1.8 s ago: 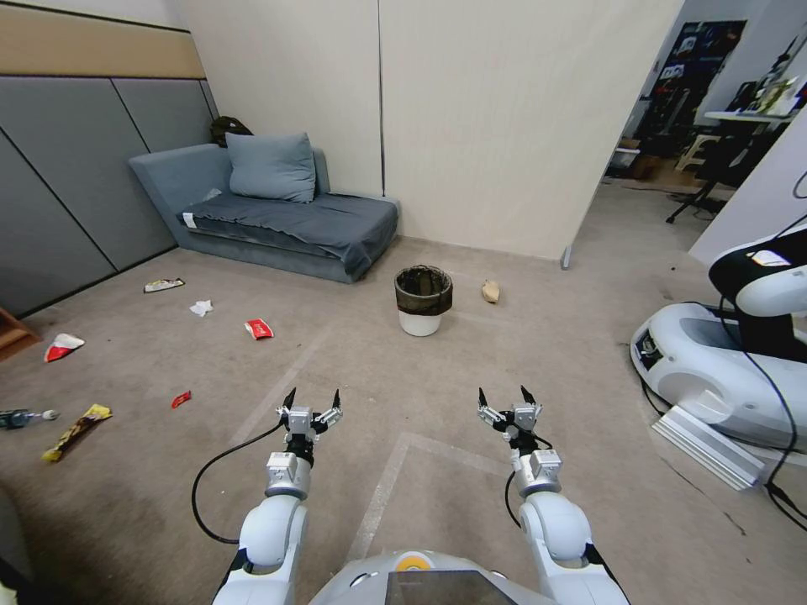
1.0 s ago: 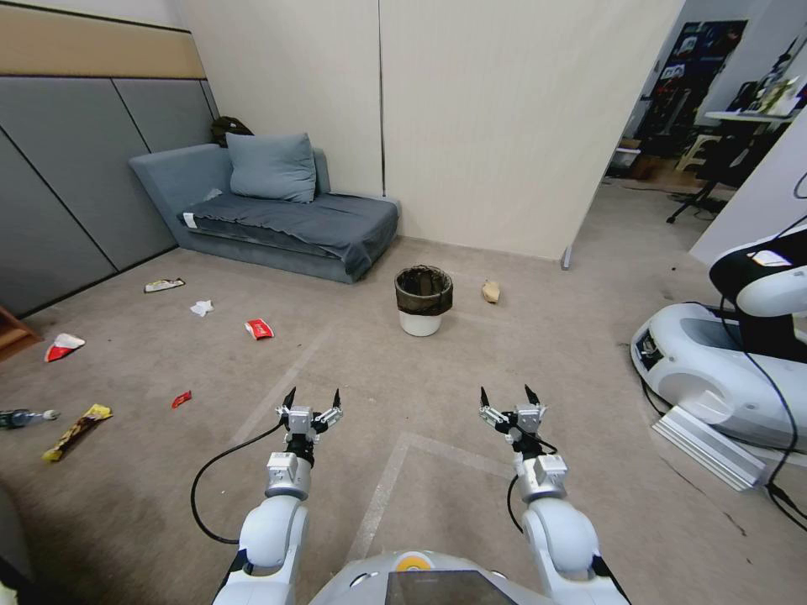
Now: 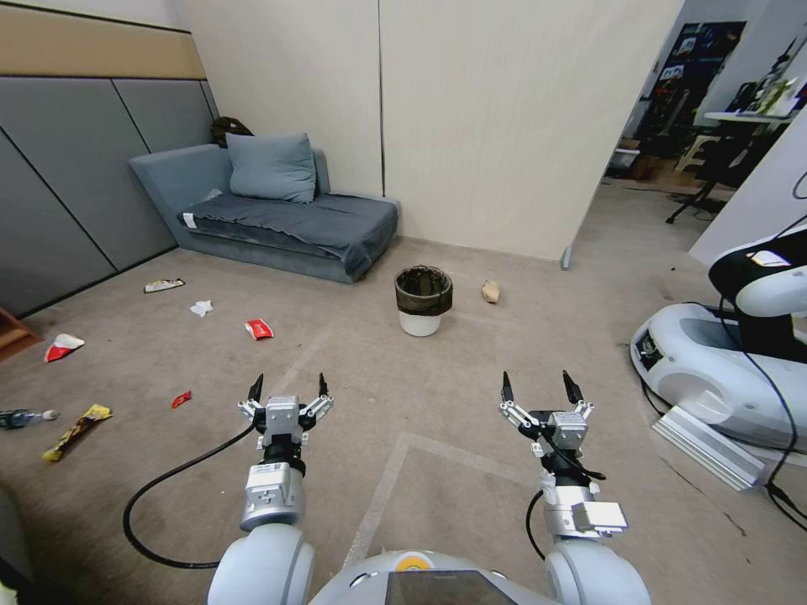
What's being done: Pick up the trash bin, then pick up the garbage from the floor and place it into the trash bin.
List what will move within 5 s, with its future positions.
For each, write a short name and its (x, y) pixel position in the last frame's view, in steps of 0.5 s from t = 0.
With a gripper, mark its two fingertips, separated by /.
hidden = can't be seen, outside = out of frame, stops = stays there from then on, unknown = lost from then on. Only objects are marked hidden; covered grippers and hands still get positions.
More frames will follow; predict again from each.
white trash bin with black liner: (422, 300) (423, 308) (425, 315) (427, 325) (429, 339) (433, 356) (437, 374) (440, 394) (444, 420) (448, 436) (448, 436)
crumpled brown paper bag: (490, 291) (493, 297) (496, 303) (501, 312) (506, 323) (514, 335) (521, 349) (528, 364) (537, 382) (542, 393) (542, 393)
robot's left gripper: (264, 378)/(321, 376) (267, 377)/(324, 376) (269, 377)/(326, 376) (271, 378)/(328, 377) (272, 379)/(328, 379) (274, 381)/(330, 381) (276, 381)/(332, 382) (277, 381)/(333, 382) (281, 383)/(336, 384) (282, 383)/(337, 384) (299, 383)/(353, 387)

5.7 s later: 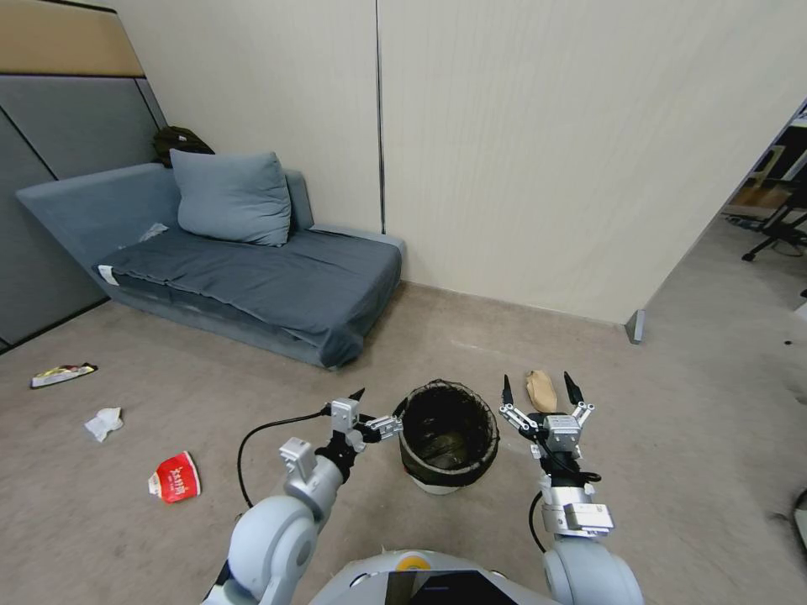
white trash bin with black liner: (448, 436) (448, 436) (448, 436) (448, 436) (448, 436) (448, 437) (450, 441) (443, 442) (427, 436) (411, 426) (402, 416)
robot's left gripper: (365, 392)/(407, 400) (386, 408)/(418, 414) (392, 418)/(424, 422) (390, 415)/(421, 416) (392, 415)/(422, 416) (400, 423)/(416, 424) (411, 434)/(412, 434) (402, 437)/(402, 437) (383, 420)/(383, 420) (361, 402)/(362, 402) (348, 395)/(348, 395)

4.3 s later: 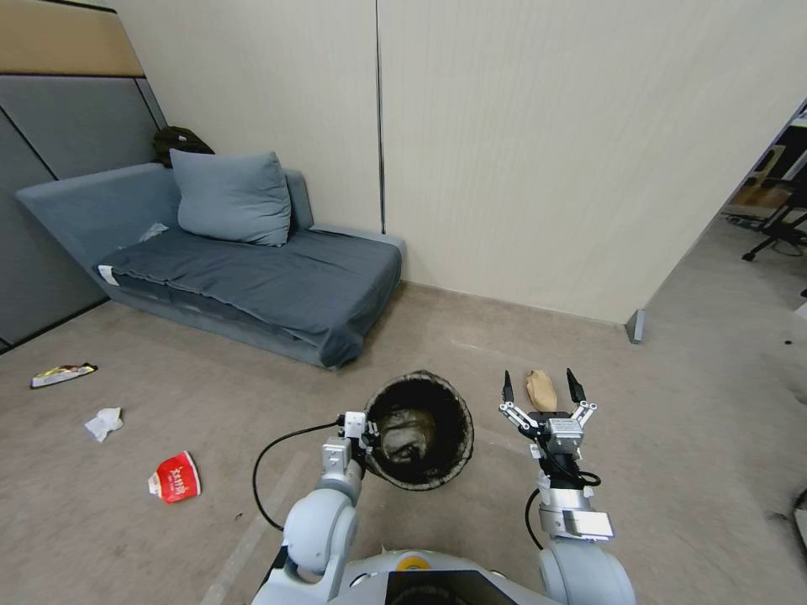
white trash bin with black liner: (417, 431) (403, 417) (409, 419) (412, 420) (412, 421) (412, 421) (411, 423) stops
crumpled brown paper bag: (541, 393) (541, 393) (541, 393) (547, 403) (555, 418) stops
robot's left gripper: (371, 410)/(371, 410) (349, 397)/(349, 397) (357, 399)/(357, 399) (360, 401)/(360, 401) (360, 402)/(361, 402) (360, 402)/(361, 402) (359, 403)/(360, 403) stops
robot's right gripper: (566, 372)/(506, 374) (568, 373)/(508, 375) (564, 376)/(505, 378) (561, 377)/(503, 380) (561, 377)/(503, 380) (561, 375)/(502, 379) (587, 363)/(530, 360) (606, 355)/(555, 352) (598, 385)/(554, 382) (592, 407)/(553, 403) (591, 410)/(553, 406)

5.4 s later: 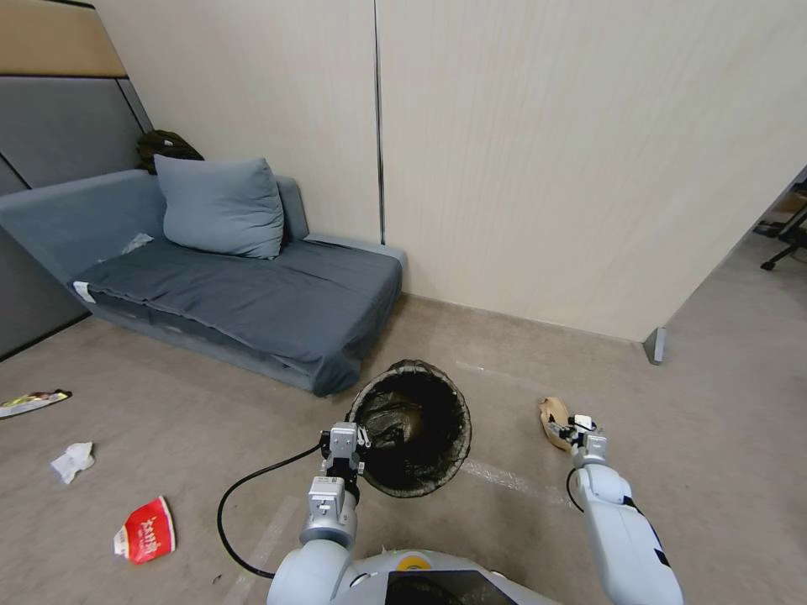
crumpled brown paper bag: (557, 423) (557, 423) (557, 419) (558, 415) (561, 411) (564, 381) (533, 349) (461, 346) (425, 366) (407, 396) (400, 415)
robot's right gripper: (587, 421)/(552, 416) (580, 432)/(546, 427) (568, 431)/(549, 429) (562, 429)/(556, 428) (561, 425)/(560, 425) (562, 402)/(561, 402) (536, 341)/(535, 341) (458, 366)/(457, 367) (413, 425)/(412, 426) (410, 444)/(409, 444) (414, 439)/(405, 451)

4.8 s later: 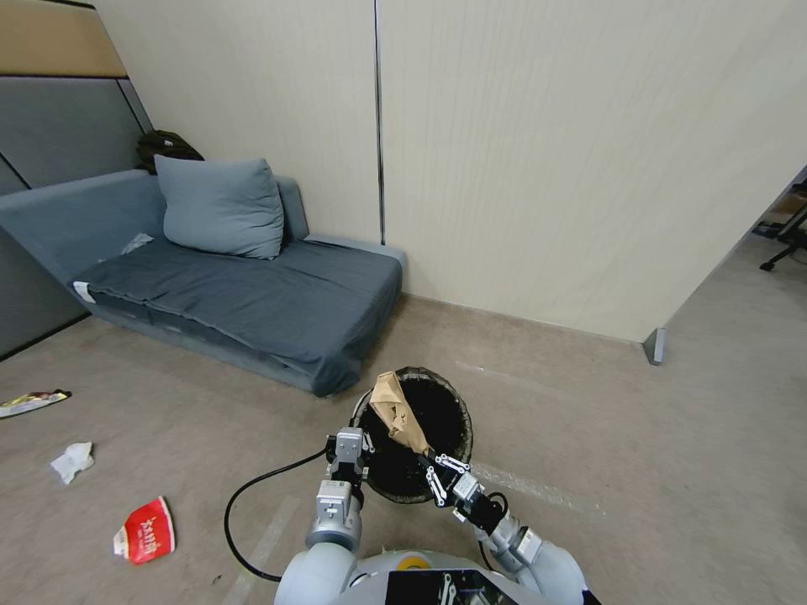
crumpled brown paper bag: (397, 412) (402, 419) stops
robot's right gripper: (410, 445)/(409, 446) (419, 434)/(400, 456) (428, 428)/(394, 468) (429, 419)/(393, 462) (511, 360)/(455, 382) (558, 378)/(498, 382) stops

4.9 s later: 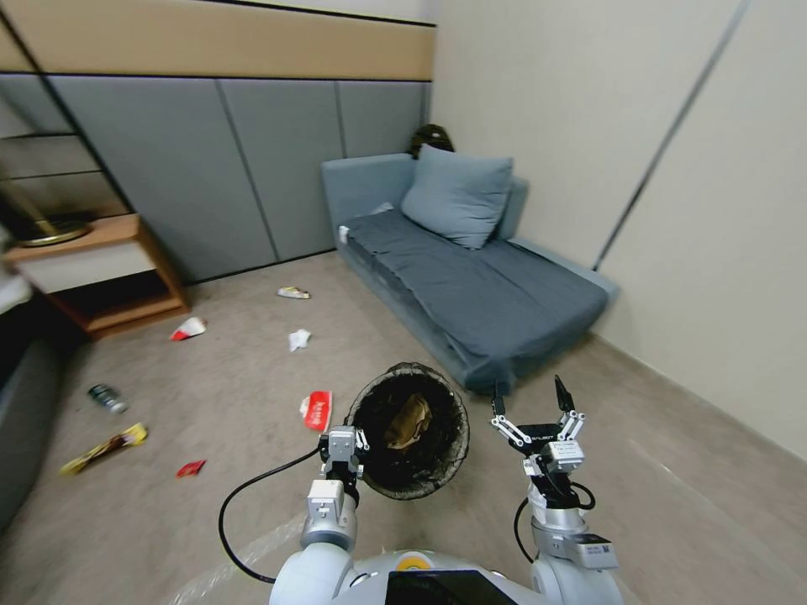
robot's right gripper: (554, 378)/(495, 383) (553, 379)/(495, 383) (551, 378)/(493, 383) (551, 378)/(492, 384) (551, 377)/(492, 383) (553, 376)/(494, 383) (558, 377)/(498, 382) (558, 377)/(499, 382) (555, 378)/(496, 384) (556, 376)/(496, 383) (568, 382)/(516, 375)

